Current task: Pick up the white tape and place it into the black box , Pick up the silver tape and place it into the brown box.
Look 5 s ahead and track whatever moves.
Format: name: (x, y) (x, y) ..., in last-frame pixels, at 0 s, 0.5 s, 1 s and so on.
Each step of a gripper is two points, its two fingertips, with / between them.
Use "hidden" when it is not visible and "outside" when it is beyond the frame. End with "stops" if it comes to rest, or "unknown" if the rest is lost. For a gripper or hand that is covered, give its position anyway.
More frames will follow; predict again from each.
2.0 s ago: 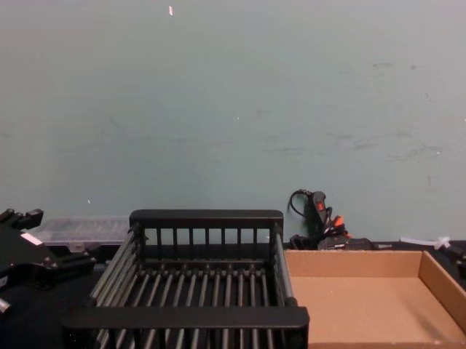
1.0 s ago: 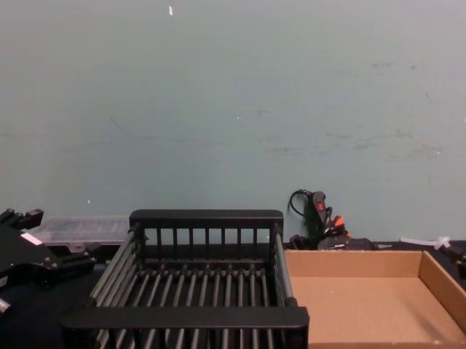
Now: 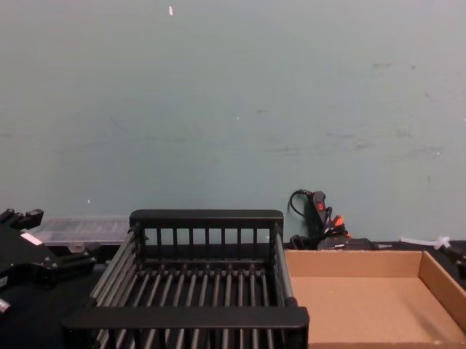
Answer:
right gripper: (447, 256)/(465, 238) (447, 256)/(465, 238) (447, 266)/(465, 247) (447, 279)/(465, 259) (447, 330)/(465, 309) outside outside outside outside outside outside

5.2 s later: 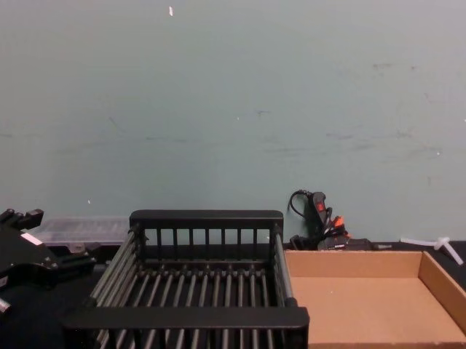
silver tape roll: hidden hidden (432, 348) (423, 321) (406, 277) (382, 262) (362, 268) (357, 283) (357, 289) (358, 292) (359, 295)
right gripper: outside outside (448, 345)/(457, 337) (436, 309)/(445, 303) (415, 256)/(424, 251) (391, 244)/(399, 239) (369, 252)/(376, 247) (363, 265)/(371, 260) (360, 267)/(372, 261) (353, 269)/(379, 259) (347, 272)/(385, 256)

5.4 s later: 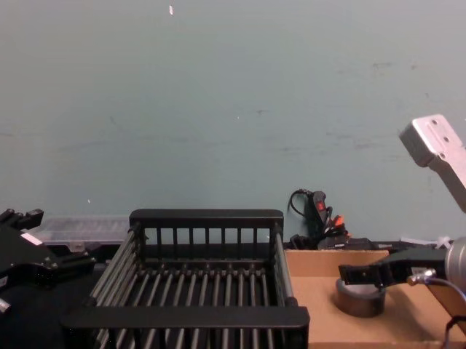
right gripper: (341, 274)/(390, 254) (347, 258)/(396, 237) (355, 263)/(405, 244) (368, 302)/(418, 289) (379, 333)/(430, 325) outside outside outside outside outside outside

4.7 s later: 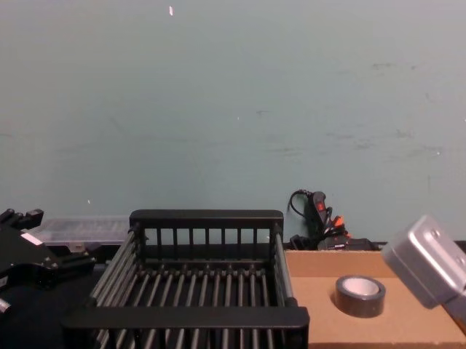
white tape roll: hidden hidden hidden hidden hidden hidden hidden hidden hidden (293, 304) (265, 272)
right gripper: outside outside outside outside outside outside outside outside outside (307, 271)/(316, 262) (283, 245)/(292, 238)

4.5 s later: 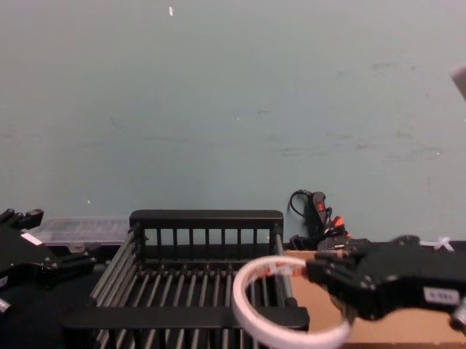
white tape roll: (293, 304) (265, 272) (238, 240) (217, 244) (211, 263) (216, 284) (220, 305) stops
right gripper: (307, 271)/(316, 262) (283, 245)/(292, 238) (259, 220)/(267, 214) (237, 226)/(245, 221) (230, 245)/(237, 240) (222, 249)/(244, 237) (214, 252)/(251, 235) (207, 255)/(258, 231) (213, 232)/(265, 212) (275, 200)/(329, 182) (346, 210)/(403, 193)

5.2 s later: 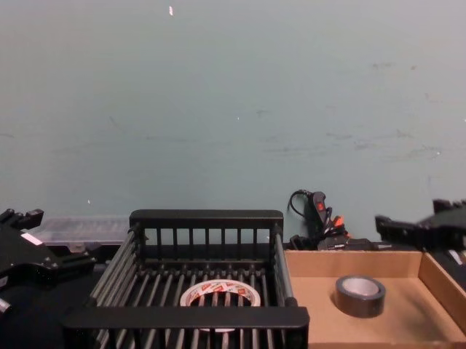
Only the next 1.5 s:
right gripper: (378, 225)/(435, 207) (390, 257)/(448, 237) stops

